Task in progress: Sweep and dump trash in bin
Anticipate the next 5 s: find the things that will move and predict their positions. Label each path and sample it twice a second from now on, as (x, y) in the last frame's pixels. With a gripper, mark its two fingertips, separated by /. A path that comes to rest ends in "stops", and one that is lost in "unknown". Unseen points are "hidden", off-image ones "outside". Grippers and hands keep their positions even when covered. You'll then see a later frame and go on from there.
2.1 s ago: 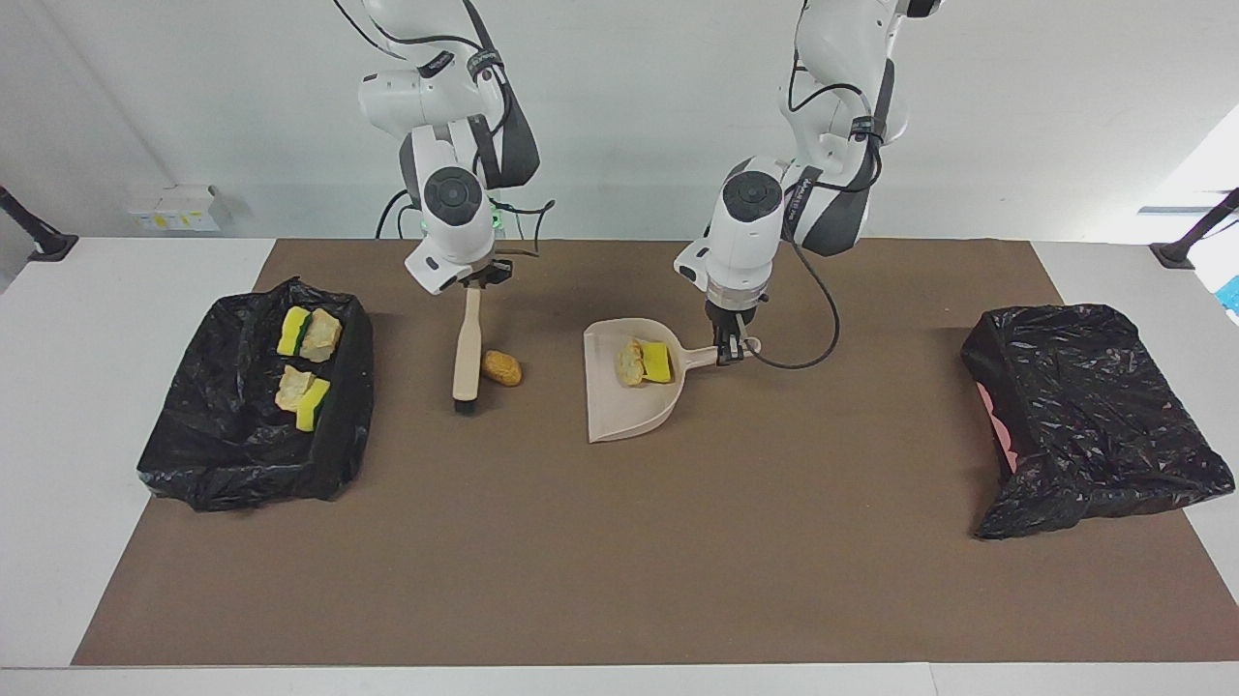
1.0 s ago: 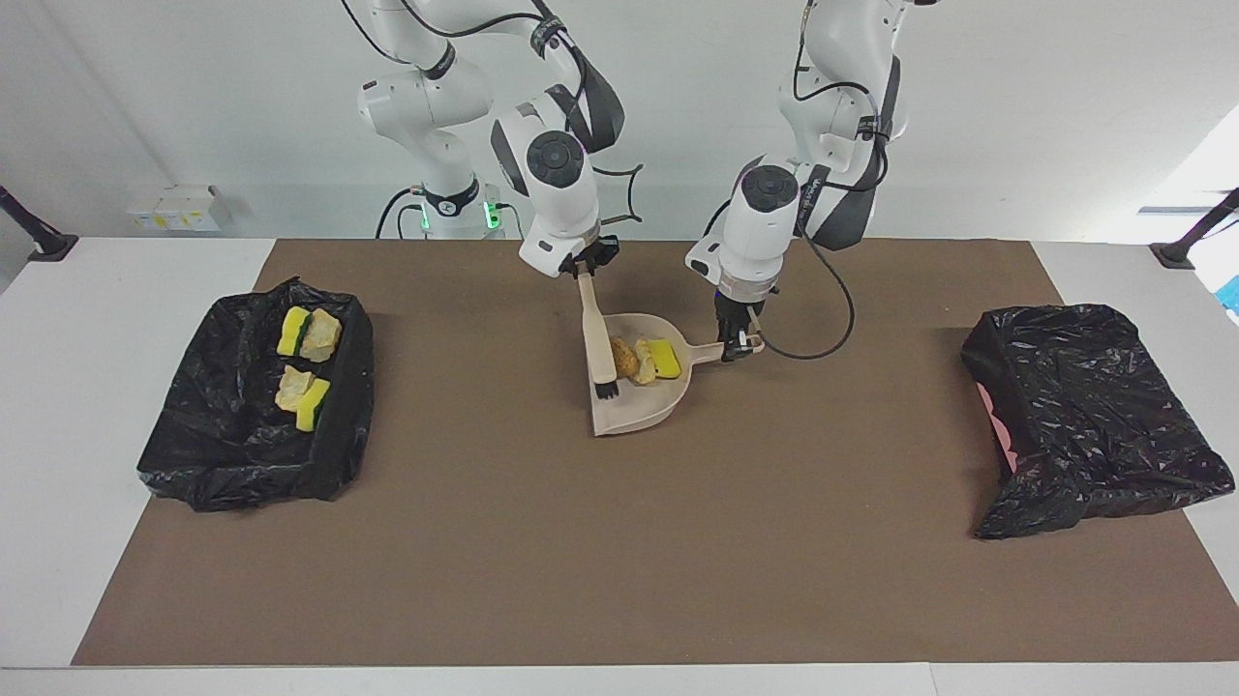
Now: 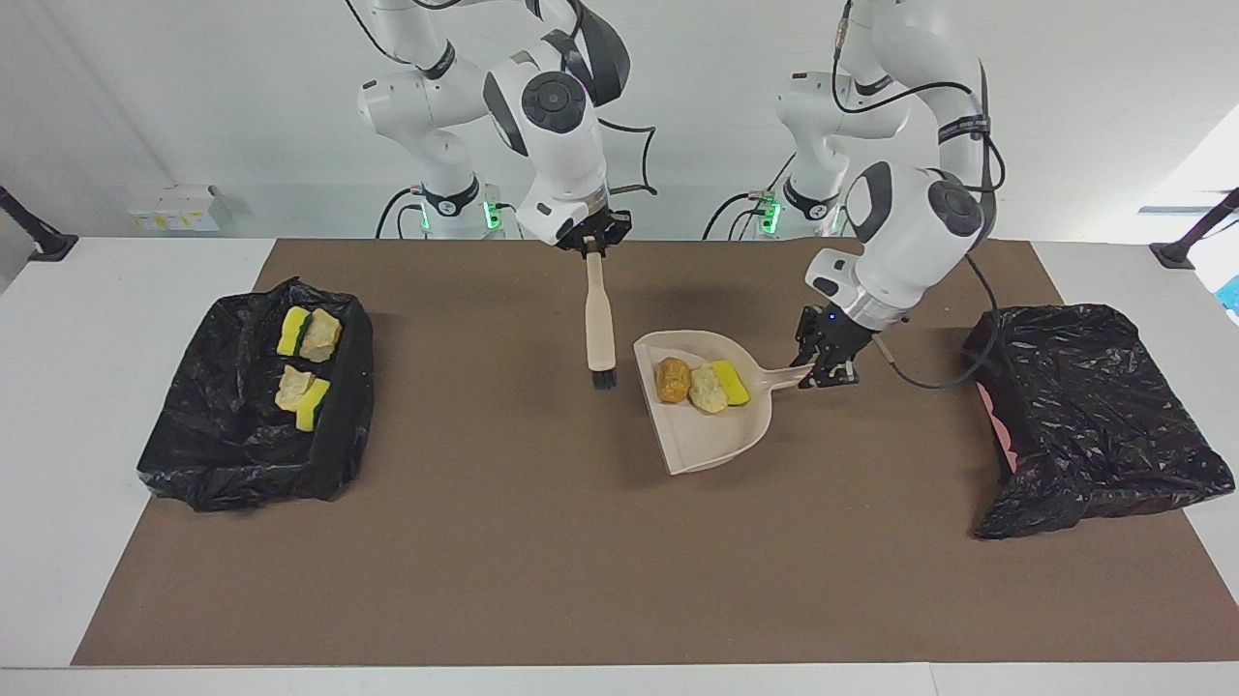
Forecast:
beige hand brush: (598, 319) (619, 295) (642, 287) (658, 296) stops
beige dustpan: (707, 396) (807, 396) (914, 390) (1024, 370) (1099, 364) (1146, 367) (1175, 358) (1176, 346) (1119, 358) (1009, 389) (915, 403)
brown potato-like food piece: (672, 379) (766, 379) (872, 373) (981, 358) (1052, 355) (1070, 365) (1042, 373) (1042, 373) (1042, 373) hidden (1042, 373)
pale bread piece: (707, 389) (803, 387) (910, 380) (1022, 361) (1095, 356) (1111, 372) (1074, 396) (1074, 396) (1074, 396) hidden (1074, 396)
yellow sponge piece: (728, 383) (822, 379) (925, 369) (1035, 350) (1113, 342) (1143, 349) (1117, 362) (1098, 371) hidden (1115, 383) (1115, 383)
robot's left gripper: (797, 370)/(805, 387) (888, 355)/(898, 372) (1000, 349)/(1014, 366) (1110, 323)/(1126, 338) (1213, 307)/(1233, 322) outside outside outside (1227, 278)/outside (1087, 299)/(1108, 311) (947, 305)/(969, 314)
robot's right gripper: (586, 255)/(601, 253) (604, 236)/(618, 236) (632, 231)/(645, 230) (656, 246)/(668, 246) (653, 247)/(666, 247) (647, 247)/(667, 247) (650, 260)/(678, 260) (609, 265)/(658, 268) (490, 268)/(550, 270) (384, 265)/(449, 269) (325, 270)/(393, 275)

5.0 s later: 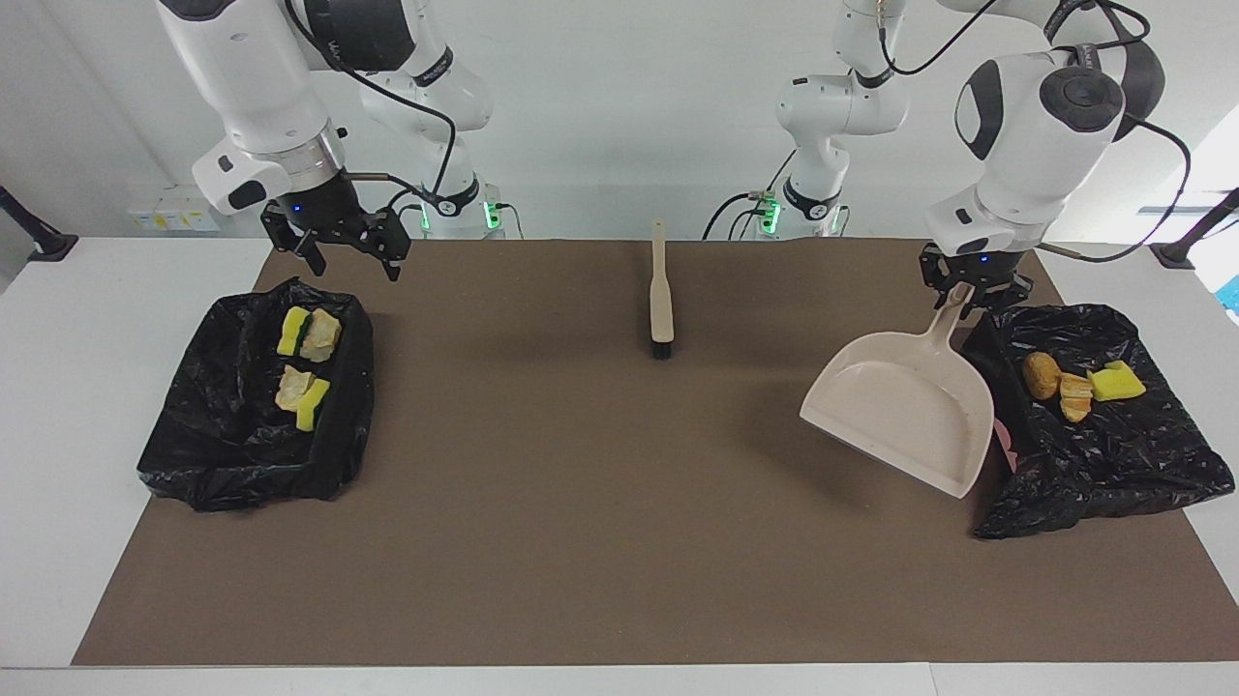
beige dustpan: (908, 404) (785, 409) (696, 443) (674, 455) stops
robot's left gripper: (939, 305)/(961, 314) (799, 310)/(819, 317) (697, 351)/(715, 355) (673, 366)/(691, 368) (661, 366)/(706, 371) (710, 377)/(766, 378) (830, 358)/(892, 365) (921, 338)/(985, 348) (966, 320)/(1029, 325) (964, 269)/(1031, 276) (968, 266)/(1034, 269)
robot's right gripper: (323, 271)/(392, 276) (319, 261)/(389, 266) (312, 257)/(383, 263) (305, 242)/(377, 248) (296, 220)/(368, 228) (289, 217)/(360, 226) stops

